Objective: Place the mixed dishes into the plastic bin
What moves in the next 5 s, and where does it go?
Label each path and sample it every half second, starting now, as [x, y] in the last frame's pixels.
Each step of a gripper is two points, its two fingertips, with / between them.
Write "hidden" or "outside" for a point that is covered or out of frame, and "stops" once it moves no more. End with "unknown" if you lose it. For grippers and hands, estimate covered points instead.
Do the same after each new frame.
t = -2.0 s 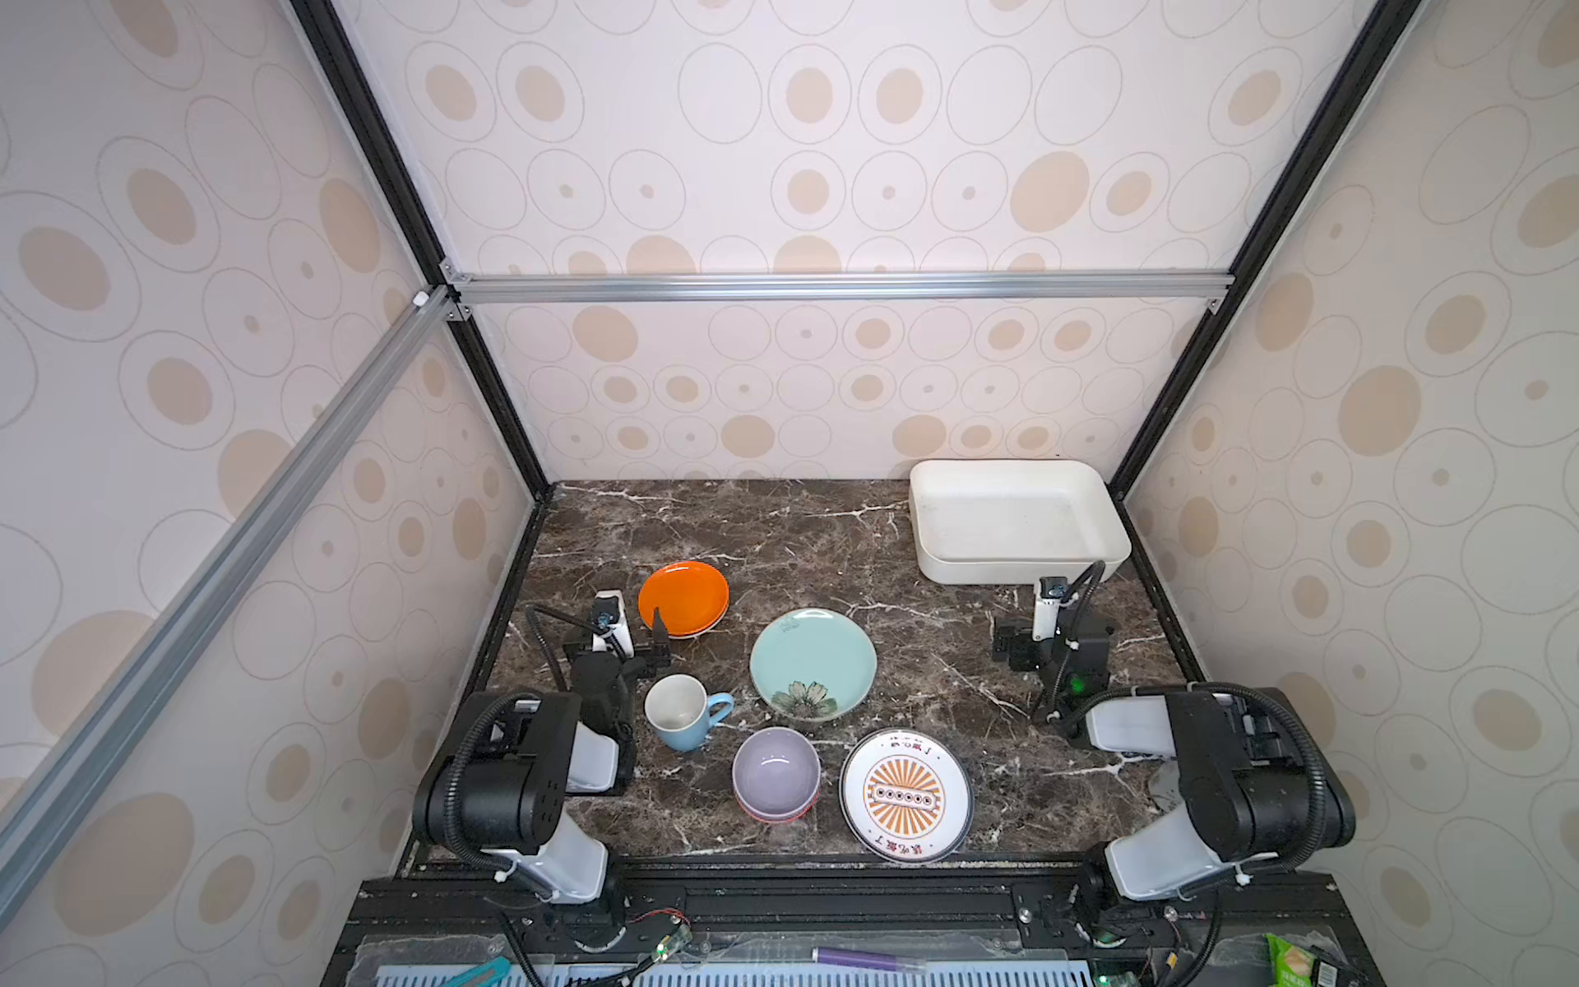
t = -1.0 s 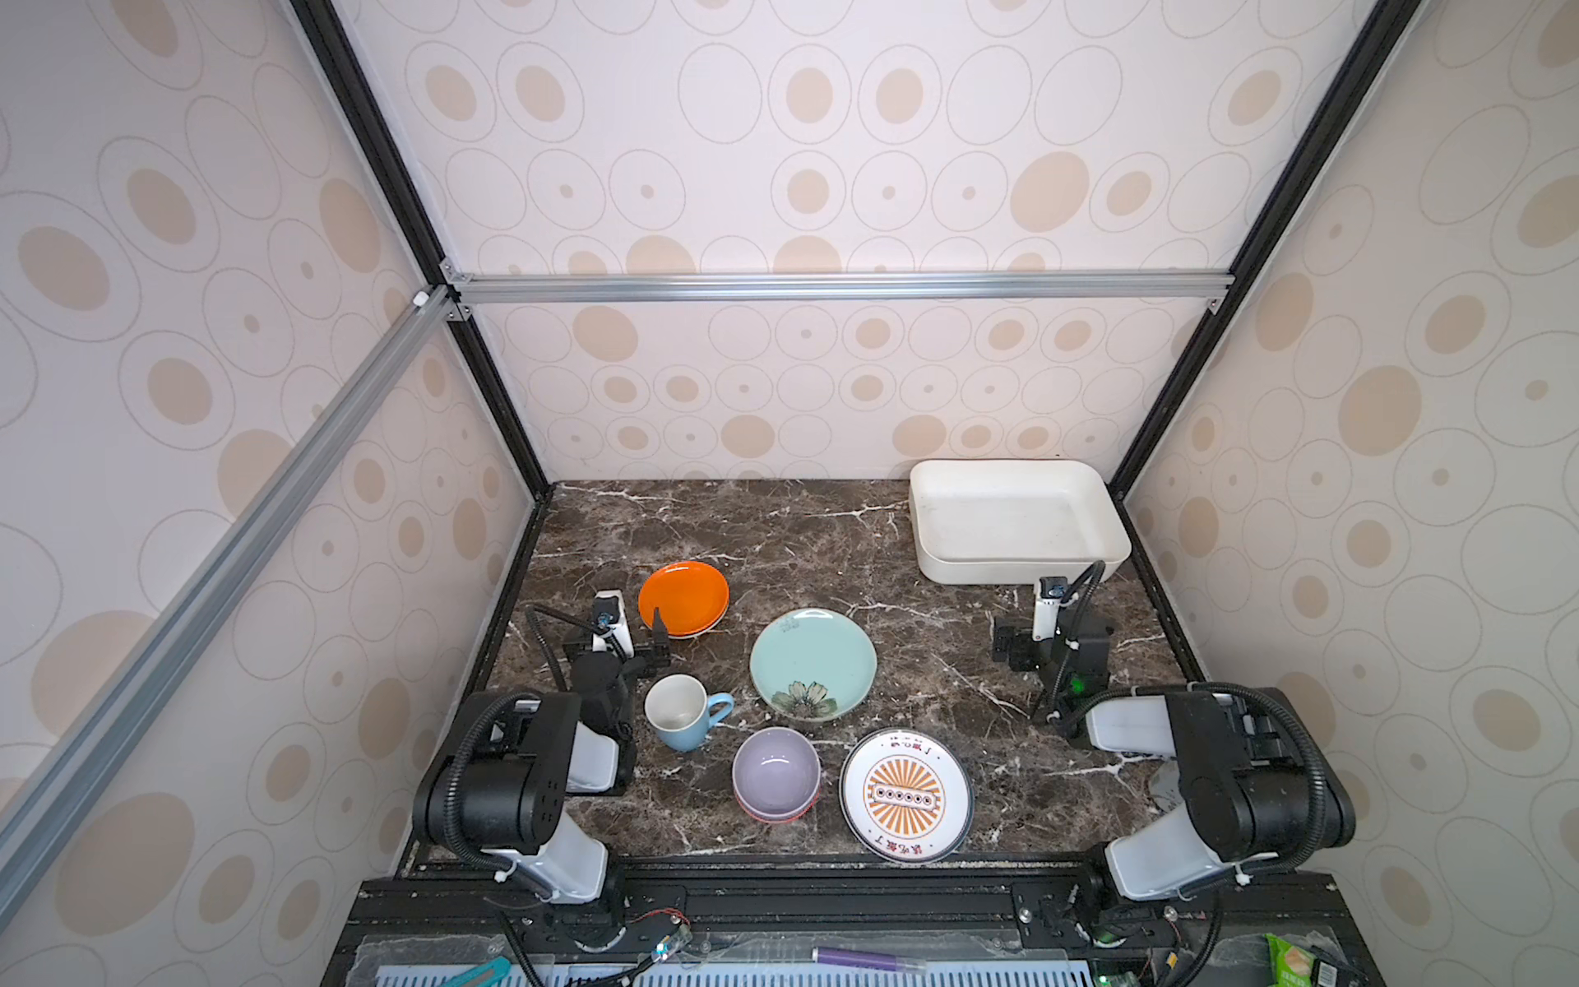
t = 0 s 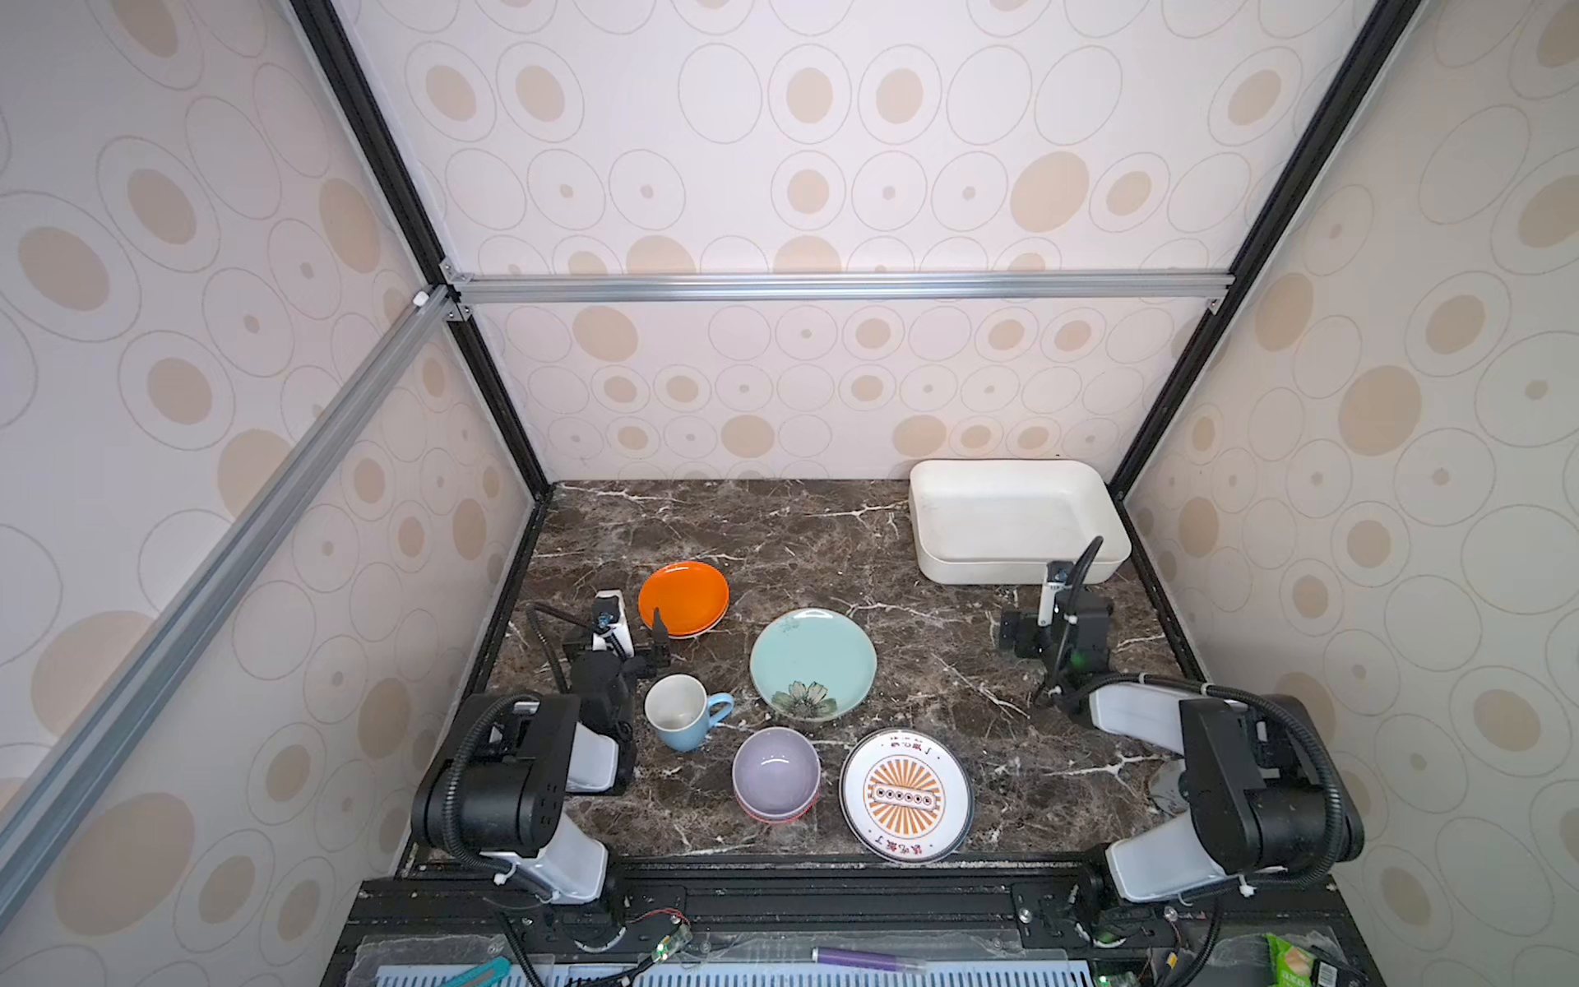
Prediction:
white plastic bin: [1017, 521] [1017, 521] [1017, 521] [1017, 521] [1010, 523] [971, 535] [927, 549] [918, 551] stops
robot's left gripper: [591, 617]/[654, 612] [622, 533]/[680, 530] [693, 569]/[739, 570] [711, 564]/[758, 566] [713, 556]/[763, 559] [706, 553]/[758, 558] [696, 566]/[750, 571] [713, 586]/[759, 590] [729, 612]/[767, 616] [738, 635]/[769, 640] [739, 650]/[760, 652]
robot's right gripper: [1005, 610]/[1066, 613] [963, 588]/[1011, 591] [908, 619]/[948, 625] [906, 547]/[956, 545] [882, 556]/[927, 553] [815, 563]/[858, 559] [769, 587]/[811, 583] [808, 604]/[854, 596] [858, 662]/[902, 661] [854, 661]/[890, 666] [852, 668]/[885, 674]

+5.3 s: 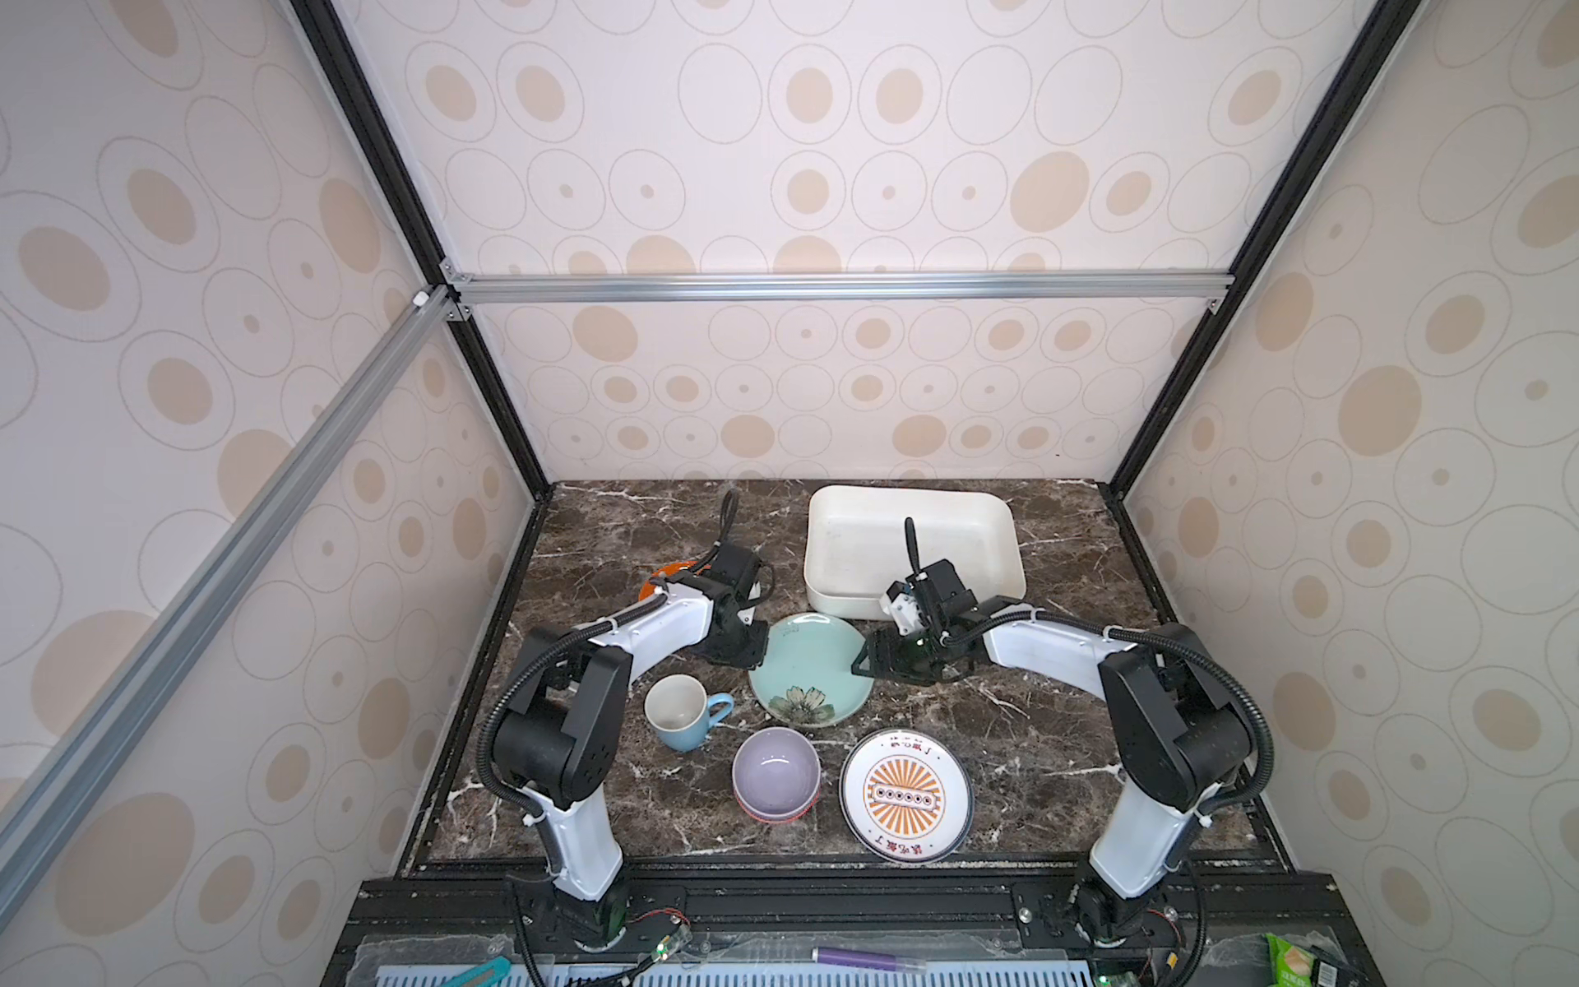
mint green flower plate: [812, 669] [810, 674] [808, 678] [805, 679] [804, 679] [806, 680] [813, 651] [824, 600] [855, 574] [876, 559] [849, 566]
robot's left gripper: [740, 658]/[757, 660] [749, 662]/[754, 663] [754, 654]/[756, 654] [757, 649]/[758, 649] [750, 652]/[769, 654] [725, 637]/[781, 643] [720, 587]/[780, 592] [710, 575]/[771, 579] [699, 567]/[761, 570] [706, 579]/[765, 582] [707, 584]/[766, 588]
robot's right gripper: [852, 670]/[883, 677] [850, 673]/[880, 680] [845, 671]/[871, 678] [842, 673]/[857, 679] [844, 673]/[848, 675] [846, 669]/[849, 671] [852, 660]/[855, 661] [859, 601]/[862, 602] [919, 528]/[922, 530] [910, 558]/[913, 560] [879, 566]/[894, 575]

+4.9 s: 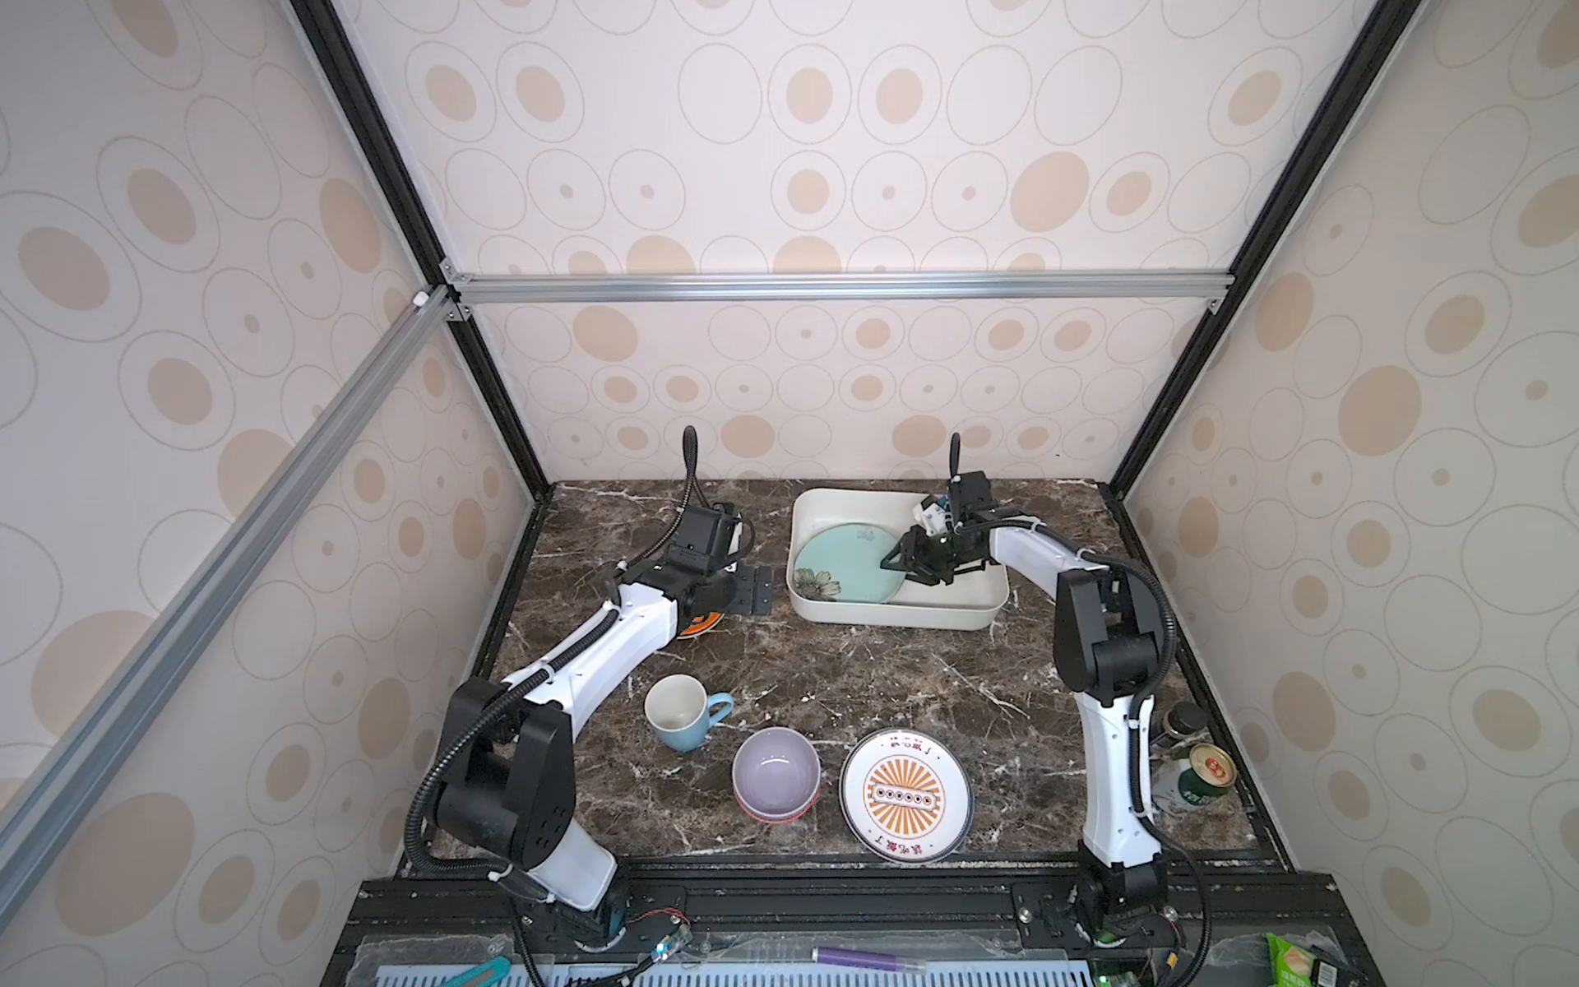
robot's left gripper: [707, 583]/[766, 587] [733, 566]/[791, 573] [764, 552]/[816, 561] [788, 564]/[808, 568] [779, 593]/[786, 594] [752, 578]/[799, 585] [758, 621]/[819, 635] [773, 628]/[835, 645] [771, 617]/[833, 636] [758, 616]/[820, 634] [742, 617]/[805, 634]
robot's right gripper: [879, 564]/[893, 573] [920, 540]/[951, 548] [985, 579]/[1020, 588] [990, 596]/[1003, 600] [994, 622]/[1003, 625] [984, 614]/[1011, 620] [949, 706]/[980, 708] [945, 812]/[977, 805] [923, 845]/[956, 835] [903, 864]/[936, 852] [896, 859]/[929, 850]

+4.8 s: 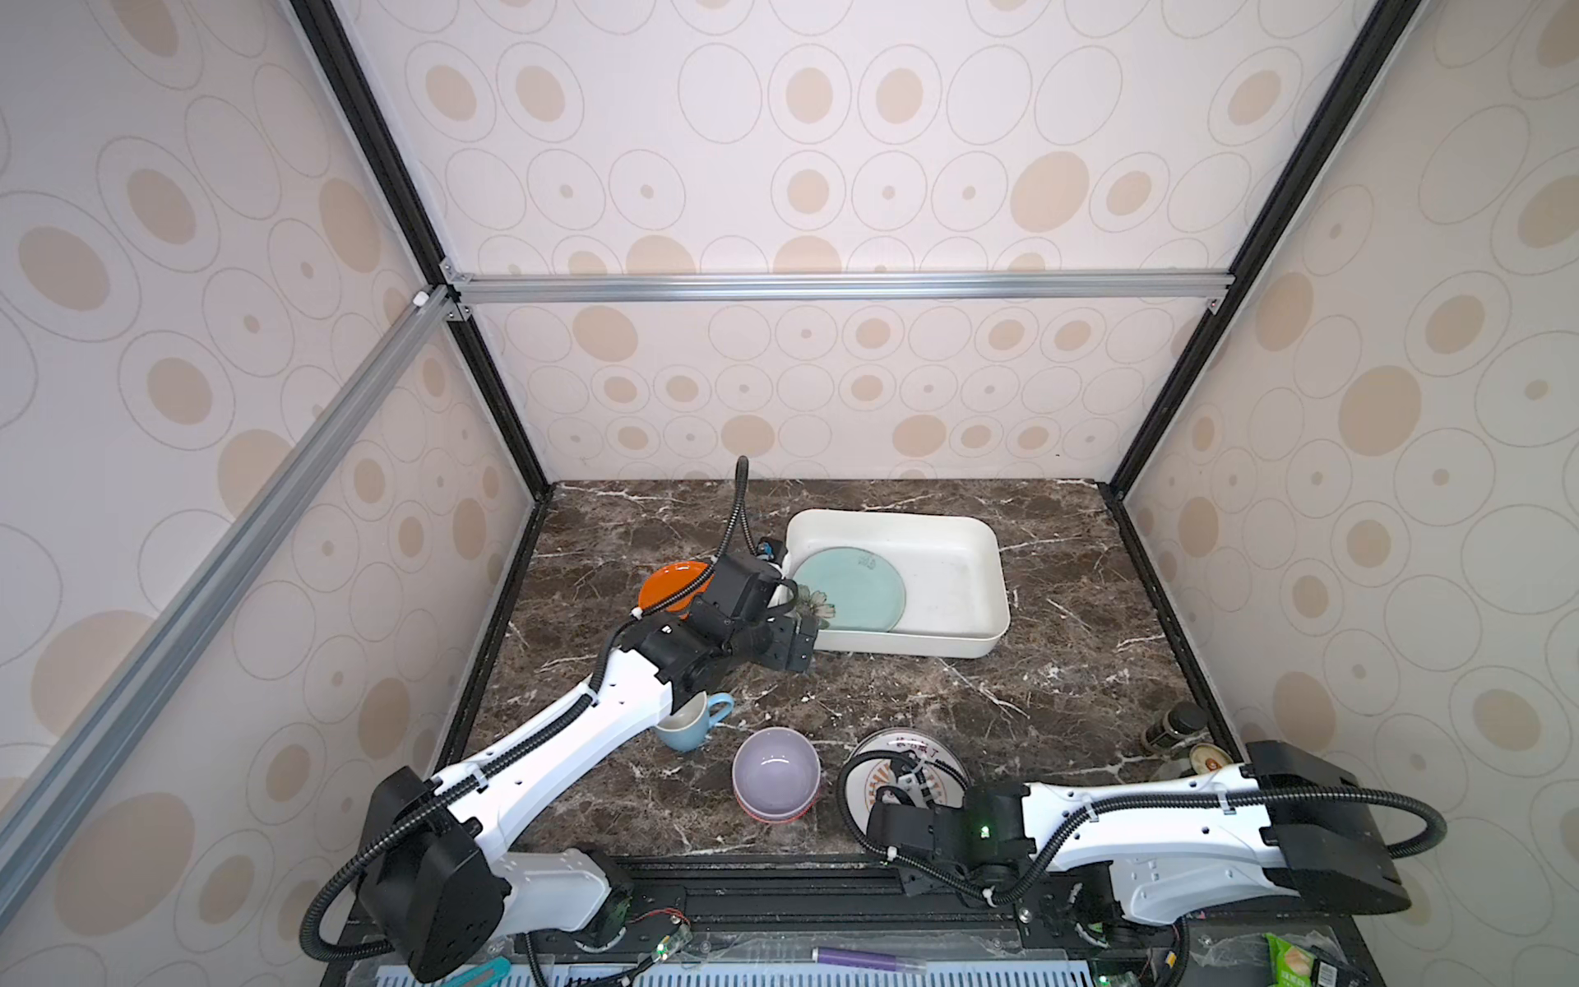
robot's left gripper: [748, 613]/[811, 631] [741, 617]/[804, 634] [743, 618]/[804, 635] [756, 627]/[812, 643] [794, 650]/[840, 670] [805, 657]/[842, 674] [814, 666]/[843, 681] [815, 671]/[841, 683] [818, 678]/[840, 688] [829, 677]/[848, 686] [837, 666]/[856, 676]
robot's right gripper: [895, 862]/[928, 851] [898, 856]/[932, 847] [903, 825]/[938, 820] [916, 812]/[953, 805] [964, 837]/[1009, 838] [937, 838]/[975, 841] [936, 832]/[961, 836] [945, 813]/[963, 816] [938, 790]/[951, 792] [941, 775]/[952, 778] [947, 748]/[957, 751]

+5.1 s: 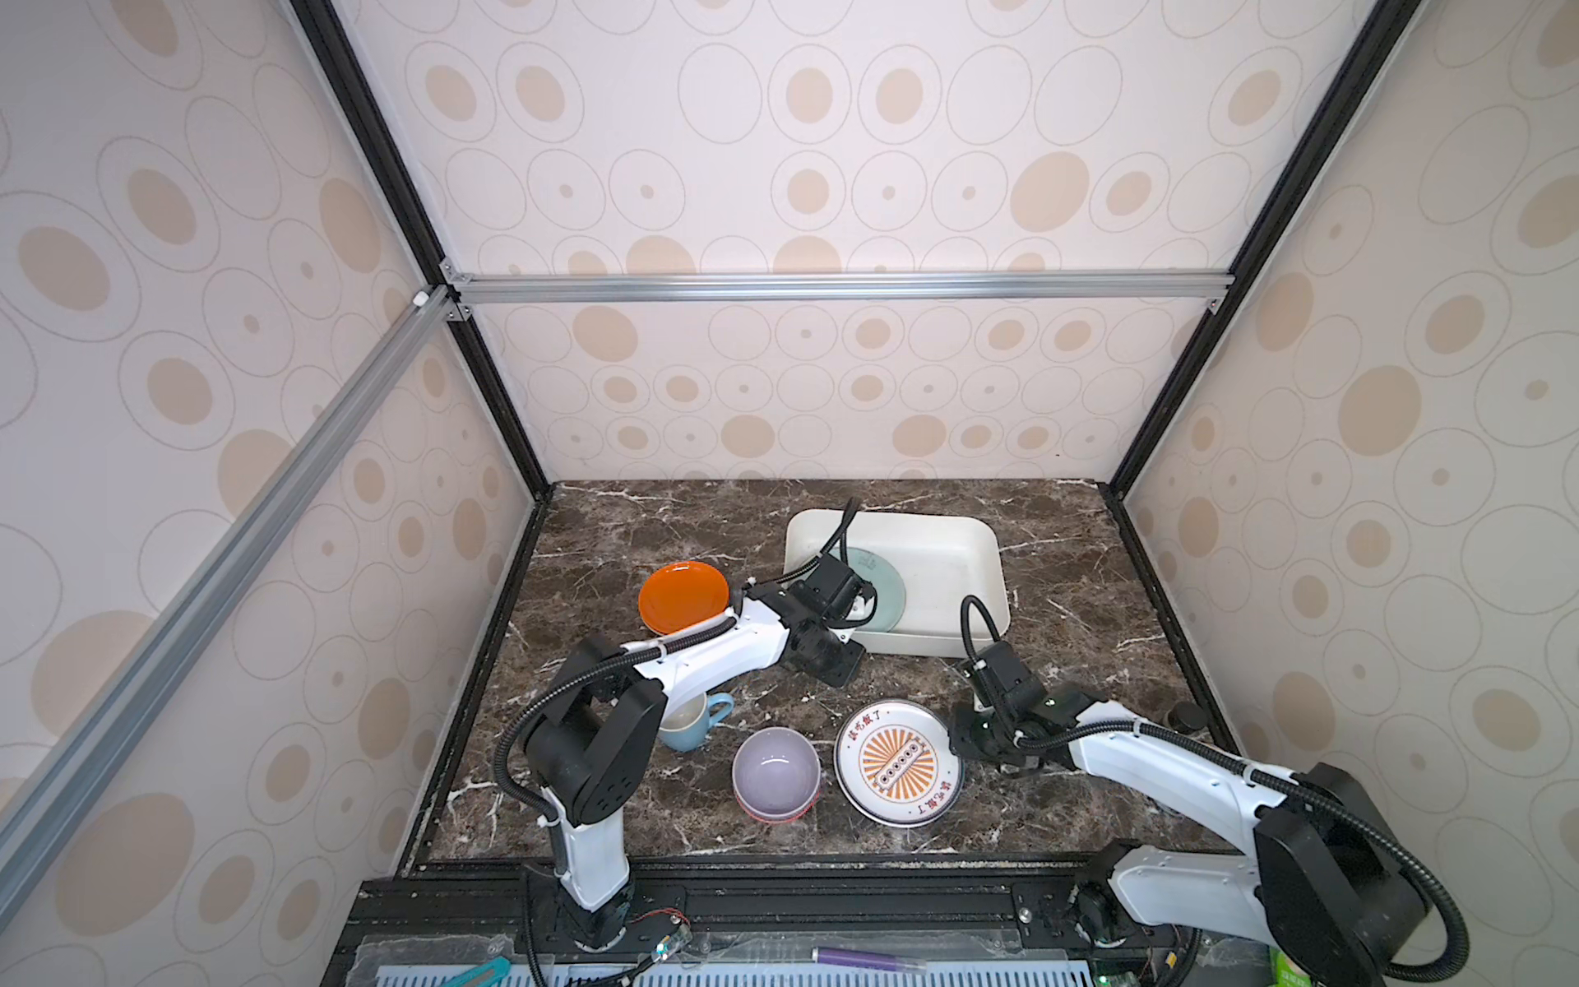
white plate with orange sunburst: [898, 760] [901, 760] [902, 760] [901, 760] [899, 761] [893, 762] [894, 761] [897, 752] [908, 742] stops
robot's left gripper: [837, 666]/[855, 676] [839, 671]/[851, 677] [844, 704]/[856, 712] [838, 709]/[851, 717] [837, 714]/[848, 721] [837, 721]/[848, 728] [835, 728]/[843, 733] [844, 718]/[847, 720] [850, 715]/[851, 715] stops
robot's right gripper: [952, 740]/[962, 742] [946, 714]/[963, 718] [948, 755]/[973, 759] [956, 795]/[985, 803] [947, 796]/[970, 804] [944, 782]/[954, 786] [951, 760]/[959, 763] [953, 747]/[961, 750] [958, 730]/[967, 733] stops

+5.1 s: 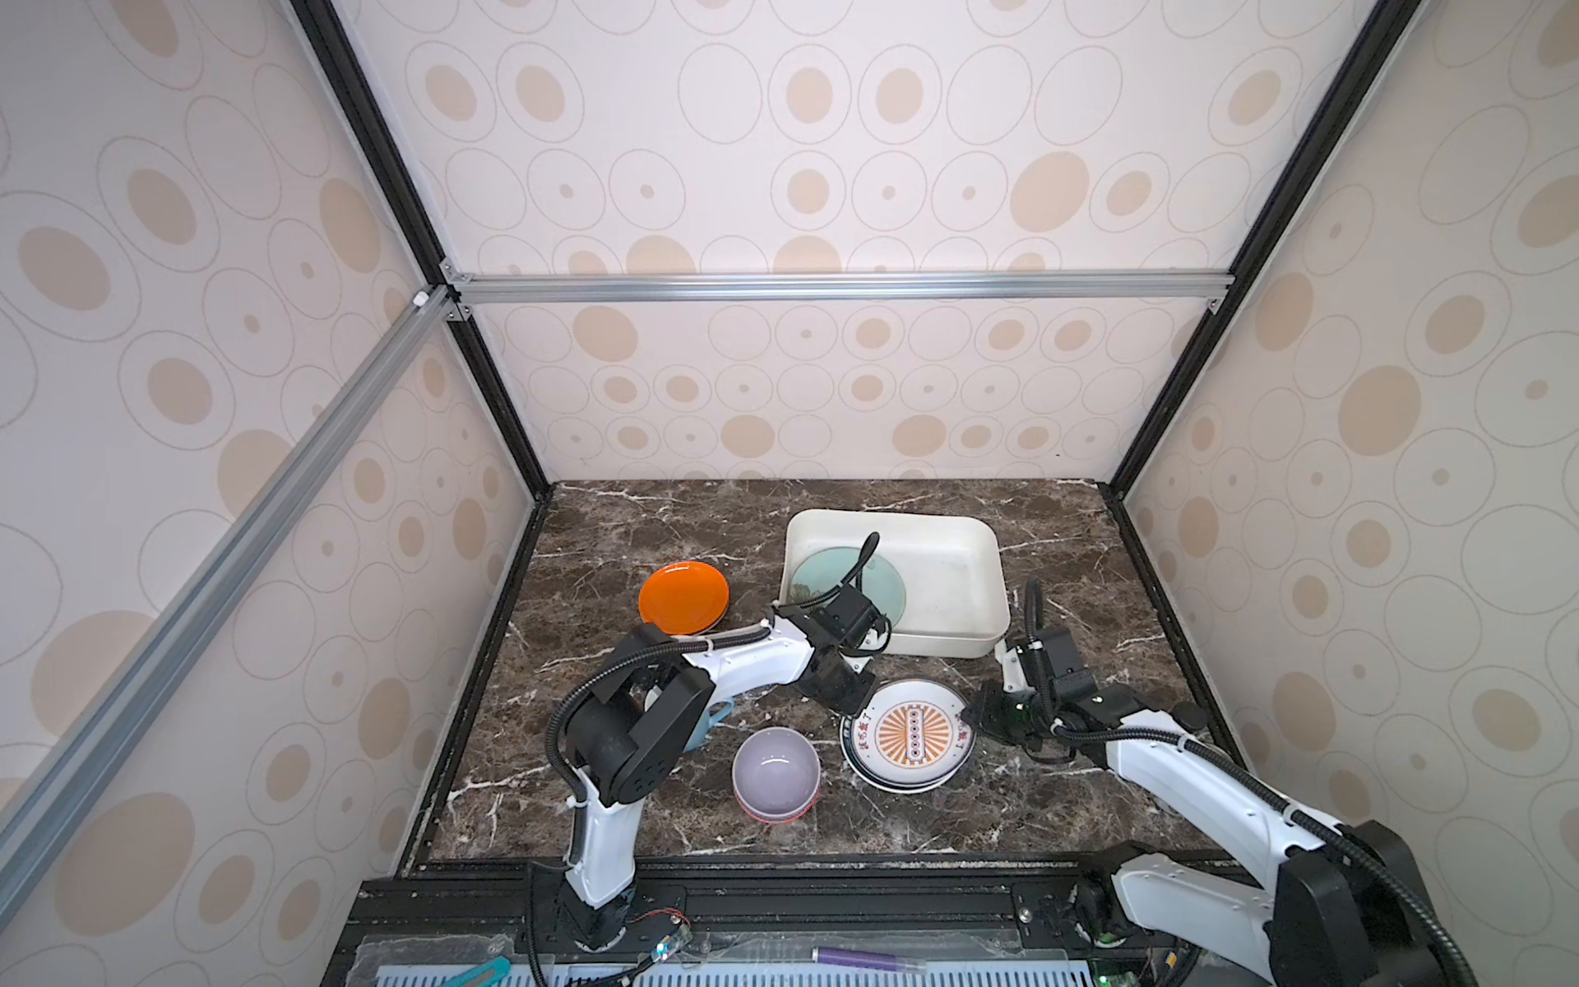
white plate with orange sunburst: [913, 730] [914, 726] [914, 716] [901, 683] [873, 628] [844, 572] [844, 578] stops
robot's left gripper: [859, 708]/[860, 708] [861, 709]/[862, 710] [844, 667]/[870, 679] [784, 594]/[840, 607] [745, 574]/[802, 579] [736, 580]/[790, 582] [736, 586]/[789, 586] [739, 591]/[791, 591] [807, 629]/[850, 643] [830, 667]/[868, 685] [838, 697]/[858, 706]
robot's right gripper: [962, 716]/[967, 718] [964, 709]/[967, 711] [964, 694]/[968, 696] [956, 645]/[959, 646] [906, 555]/[909, 556] [883, 552]/[886, 553] [879, 559]/[885, 561] [884, 580]/[900, 586] [932, 596]/[952, 601] [967, 730]/[992, 738] [956, 752]/[978, 760]

